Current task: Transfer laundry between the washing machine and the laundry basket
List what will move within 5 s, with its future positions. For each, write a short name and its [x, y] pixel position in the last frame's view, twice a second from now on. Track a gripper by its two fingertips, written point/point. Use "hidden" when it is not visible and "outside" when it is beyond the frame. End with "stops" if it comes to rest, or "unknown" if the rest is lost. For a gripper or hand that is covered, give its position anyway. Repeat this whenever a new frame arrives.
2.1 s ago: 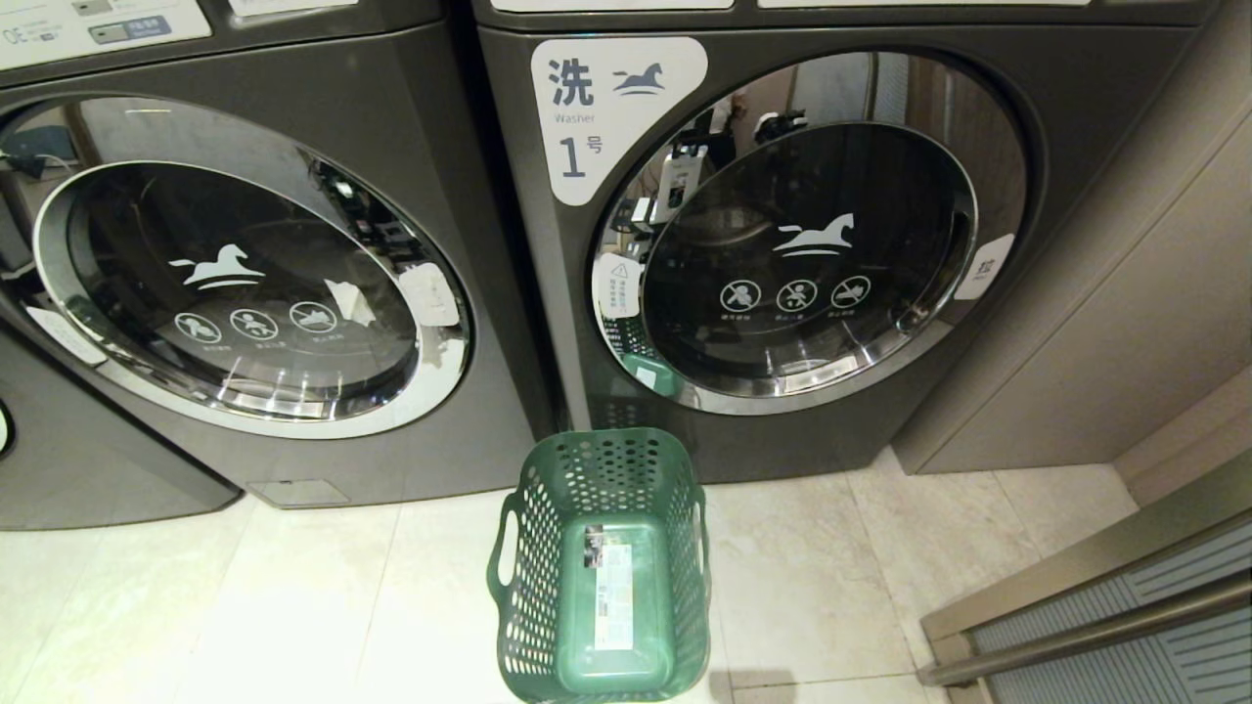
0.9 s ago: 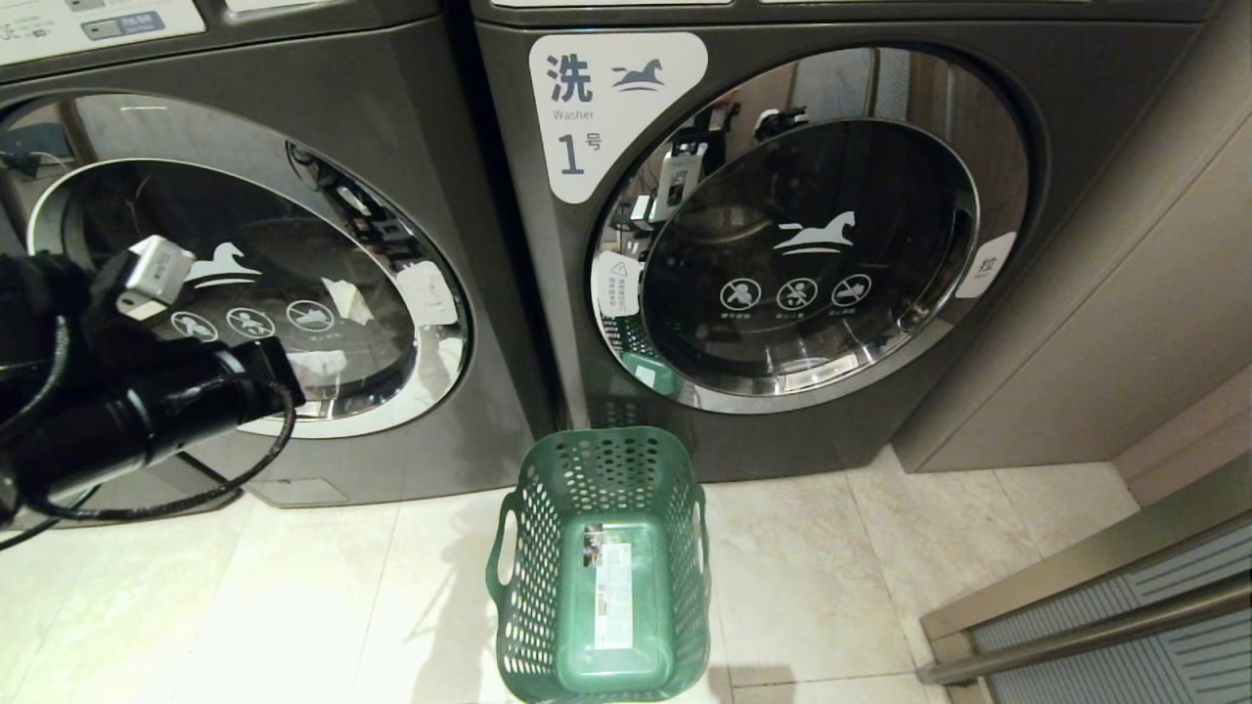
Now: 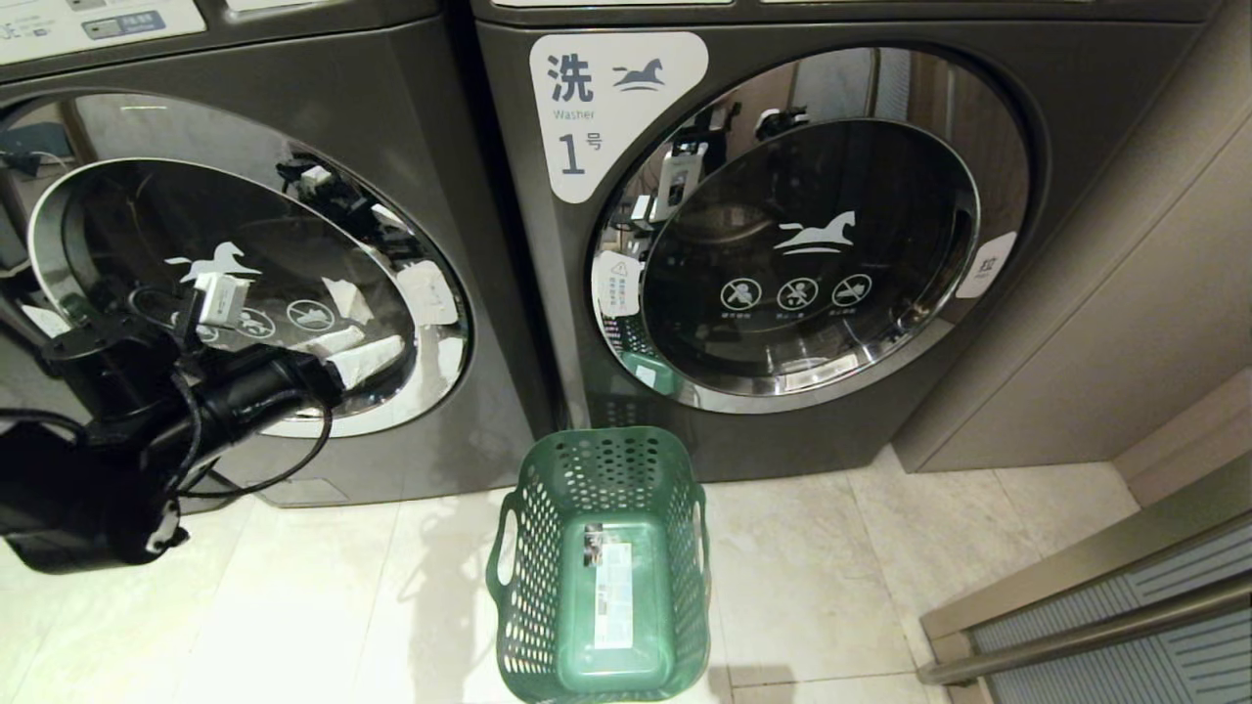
robot's left gripper: [352, 338]/[395, 347] [371, 329]/[416, 355] [371, 317]/[421, 343] [390, 304]/[440, 329] [397, 303]/[447, 327] [397, 296]/[446, 318] [411, 297]/[457, 320] stops

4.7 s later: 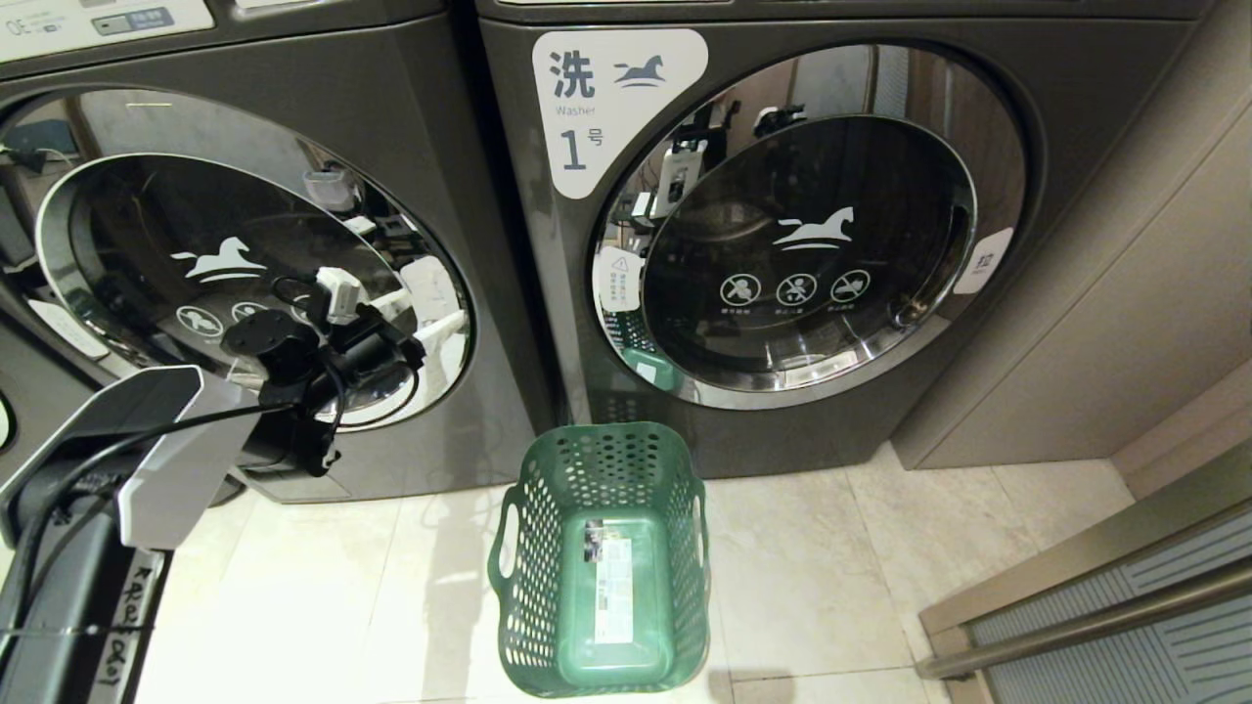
robot's left gripper: [422, 290]/[459, 318] [417, 292]/[455, 321] [419, 300]/[457, 329] [423, 298]/[458, 326] [441, 306]/[467, 343] [458, 307]/[478, 350] [465, 309]/[483, 354] [466, 312]/[483, 355] [465, 312]/[481, 355] [467, 323]/[481, 367] [444, 325]/[460, 366]

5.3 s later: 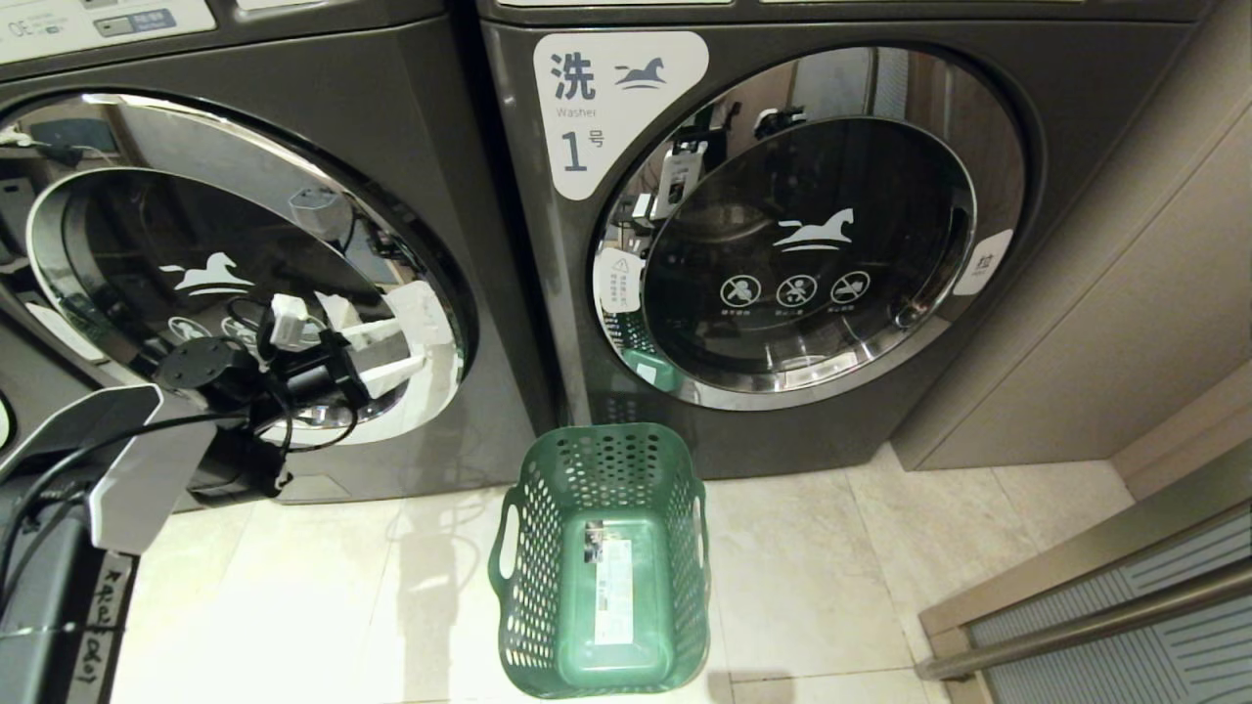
round glass washer door: [223, 270] [220, 272] [217, 274] [195, 296] [164, 342] [120, 439] [97, 466] [76, 488] [55, 510] [59, 507] [29, 516]
robot's left gripper: [402, 326]/[420, 364] [381, 318]/[401, 355] [364, 312]/[384, 348] [297, 330]/[319, 363] outside outside outside outside outside outside outside

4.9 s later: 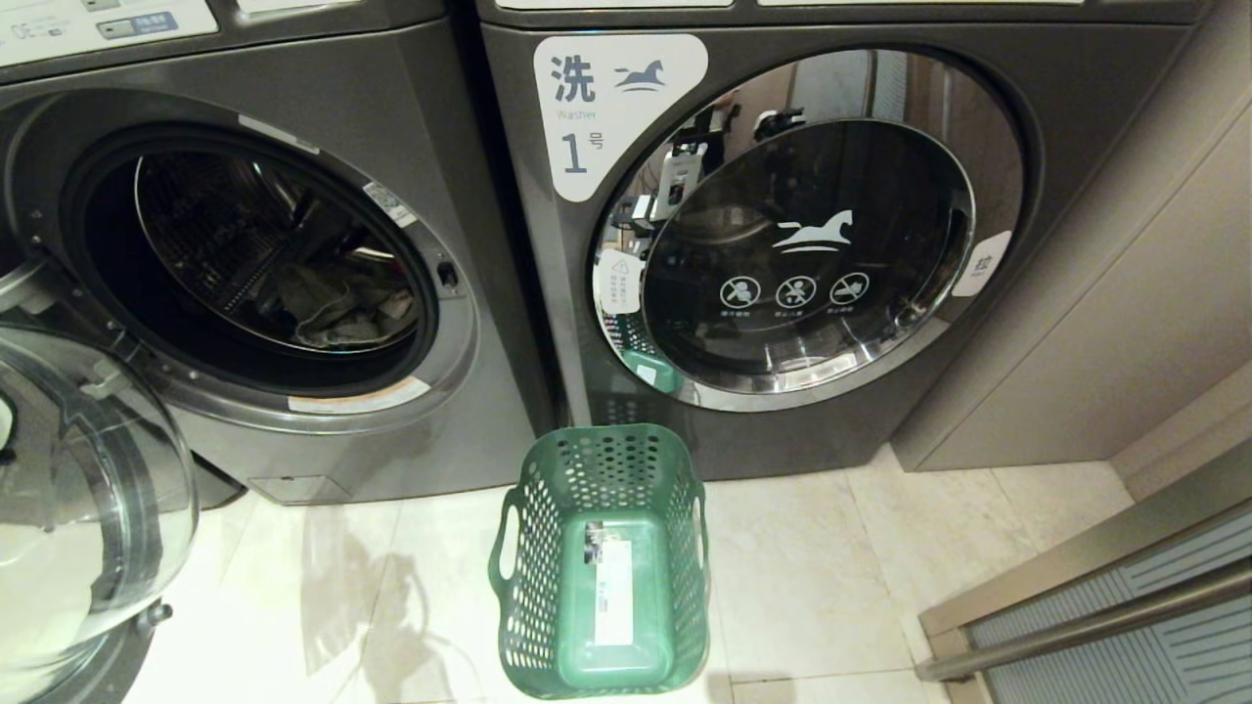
round glass washer door: [31, 516] [13, 518] [9, 501] [6, 483] [4, 466] [4, 454] [4, 457] [5, 456] [19, 458] [41, 450] [72, 449]

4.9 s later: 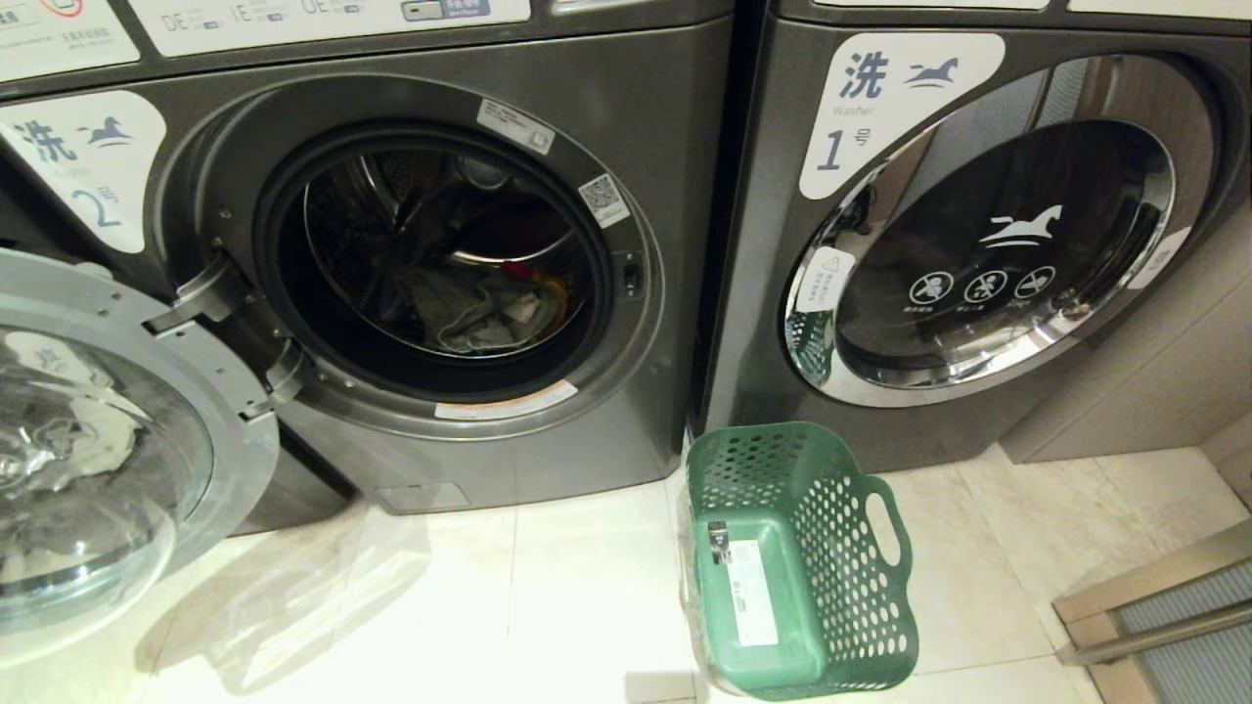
round glass washer door: [66, 450] [108, 445] [144, 435] [140, 439] [133, 462] [126, 484] [162, 471] [263, 406] [364, 342] [402, 323] [405, 323]

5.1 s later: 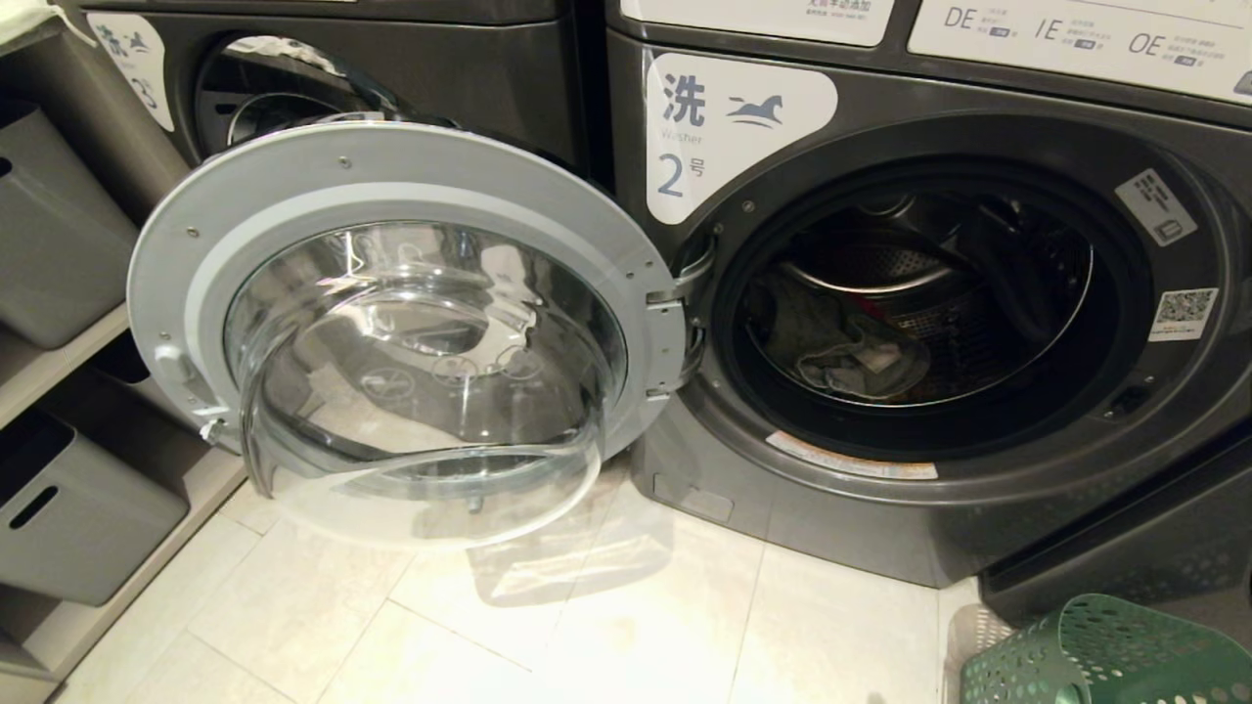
round glass washer door: [405, 323] [405, 323] [397, 315] [377, 294] [337, 248] [308, 216] stops
robot's right gripper: outside outside outside outside outside outside outside outside outside [1040, 458]/[1044, 457] [945, 364]/[957, 363]

